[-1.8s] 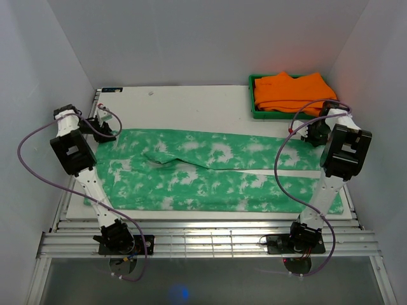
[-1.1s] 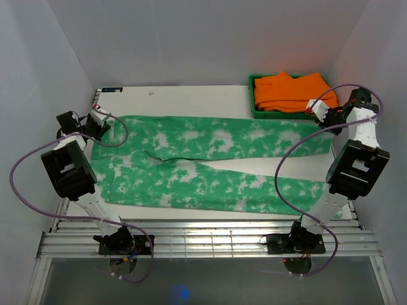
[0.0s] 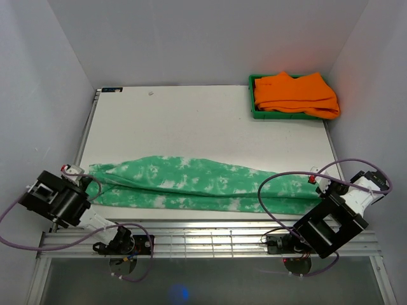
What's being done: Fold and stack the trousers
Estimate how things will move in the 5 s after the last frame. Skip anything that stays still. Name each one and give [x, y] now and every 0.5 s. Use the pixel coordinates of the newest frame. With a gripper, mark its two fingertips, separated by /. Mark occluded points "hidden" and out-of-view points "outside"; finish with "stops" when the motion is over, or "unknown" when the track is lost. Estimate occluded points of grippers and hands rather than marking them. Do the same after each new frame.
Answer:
green tie-dye trousers: [203, 186] [205, 187] [205, 182] [201, 165] [208, 172] [212, 173] [214, 173] stops
robot's left gripper: [90, 176]/[90, 176] [90, 187]/[92, 189] [110, 168]/[110, 168] [100, 119]/[100, 119] [88, 159]/[102, 173] [77, 173]/[93, 186] [105, 167]/[118, 175] [111, 164]/[114, 163] [94, 158]/[110, 155] [96, 178]/[107, 169] [93, 190]/[104, 178]
robot's right gripper: [323, 198]/[323, 198] [324, 208]/[324, 208] [333, 190]/[334, 190] [330, 177]/[330, 177] [337, 178]/[337, 178] [343, 188]/[350, 169] [332, 179]/[337, 162] [307, 189]/[312, 176] [278, 157]/[284, 140] [277, 182]/[282, 167] [278, 187]/[283, 172]

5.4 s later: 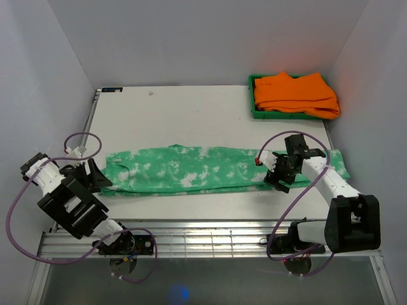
green tie-dye trousers: [214, 170] [214, 165] [215, 157] [215, 156] [215, 156] [215, 156] [215, 156] [215, 156] [213, 153] [211, 143] [215, 137]
robot's left gripper: [101, 189]/[112, 183] [121, 172]/[123, 171] [120, 137]/[130, 135] [111, 138]/[115, 151] [115, 146]/[116, 159] [115, 145]/[115, 159] [118, 149]/[118, 159] [119, 152]/[118, 164] [115, 144]/[115, 144] [121, 91]/[121, 91] [126, 94]/[126, 94]
robot's right gripper: [276, 189]/[281, 172] [270, 180]/[276, 167] [271, 176]/[278, 164] [250, 171]/[252, 158] [242, 172]/[242, 164] [243, 174]/[244, 164] [245, 170]/[245, 170] [245, 166]/[245, 166] [247, 155]/[247, 155] [251, 123]/[251, 123] [249, 115]/[249, 115]

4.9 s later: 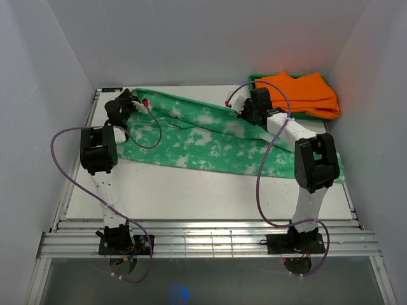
green tie-dye trousers: [215, 137] [215, 135] [215, 141] [215, 143] [215, 144] stops
robot's left gripper: [127, 90]/[127, 90] [121, 84]/[121, 84] [112, 107]/[112, 107] [118, 139]/[118, 139] [112, 118]/[112, 118] [121, 126]/[121, 126] [123, 126]/[123, 126] [120, 122]/[124, 126] [102, 132]/[103, 132] [127, 143]/[127, 143] [128, 163]/[128, 163]
robot's right gripper: [249, 115]/[249, 115] [247, 111]/[247, 111] [248, 127]/[248, 127] [249, 147]/[249, 147] [238, 132]/[245, 114] [161, 134]/[164, 116] [129, 136]/[135, 115] [127, 122]/[128, 122] [134, 110]/[134, 109] [137, 106]/[138, 106] [141, 114]/[141, 114]

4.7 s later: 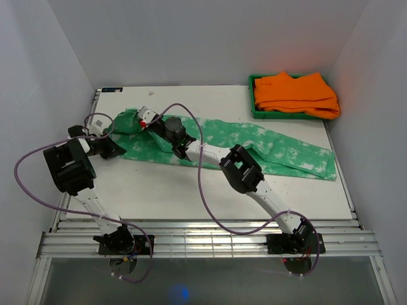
robot's left gripper: [126, 151]/[126, 151] [131, 164]/[131, 164] [125, 145]/[126, 145] [121, 137]/[123, 134] [123, 144]/[124, 142] [102, 143]/[108, 141] [104, 153]/[111, 145] [108, 147]/[108, 135] [114, 140]/[111, 128] [120, 134]/[116, 122] [113, 131]/[111, 120]
robot's right gripper: [139, 110]/[140, 110] [138, 114]/[138, 114] [130, 121]/[130, 121] [127, 125]/[127, 125] [127, 124]/[127, 124] [129, 140]/[129, 140] [130, 135]/[130, 134] [131, 118]/[131, 118] [126, 120]/[126, 120] [125, 120]/[126, 120] [122, 135]/[123, 133]

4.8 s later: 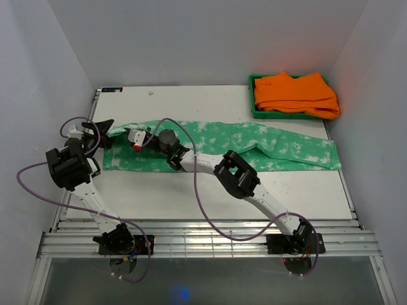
robot's left gripper: [115, 131]/[112, 120] [111, 128]/[110, 117] [96, 131]/[104, 119] [92, 120]/[109, 124] [109, 140]/[111, 147] [119, 147]/[119, 156] [119, 151]/[119, 153] [118, 148]/[118, 149] [117, 143]/[118, 148] [118, 146]/[118, 149] [115, 145]/[115, 145]
robot's right gripper: [123, 129]/[124, 129] [123, 145]/[123, 145] [123, 166]/[123, 148] [193, 120]/[198, 100] [230, 154]/[230, 141] [233, 155]/[232, 142] [237, 157]/[235, 143] [240, 143]/[240, 143] stops

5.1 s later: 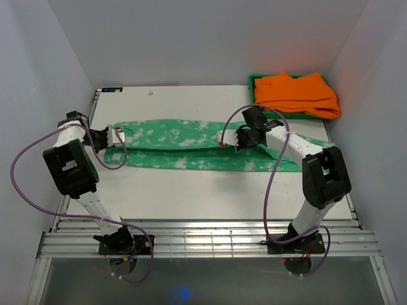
robot's left gripper: [115, 146]/[115, 146] [115, 156]/[115, 156] [115, 158]/[115, 158] [115, 154]/[115, 154] [117, 154]/[117, 154] [116, 150]/[116, 150] [117, 150]/[117, 150] [117, 151]/[117, 151] [117, 151]/[117, 151] [115, 156]/[115, 156] [119, 171]/[119, 171]
robot's right gripper: [243, 143]/[243, 143] [245, 154]/[245, 154] [226, 149]/[228, 137] [152, 158]/[152, 158] [140, 172]/[140, 172] [146, 165]/[146, 165] [151, 170]/[151, 170] [145, 176]/[145, 176] [147, 169]/[147, 169] stops

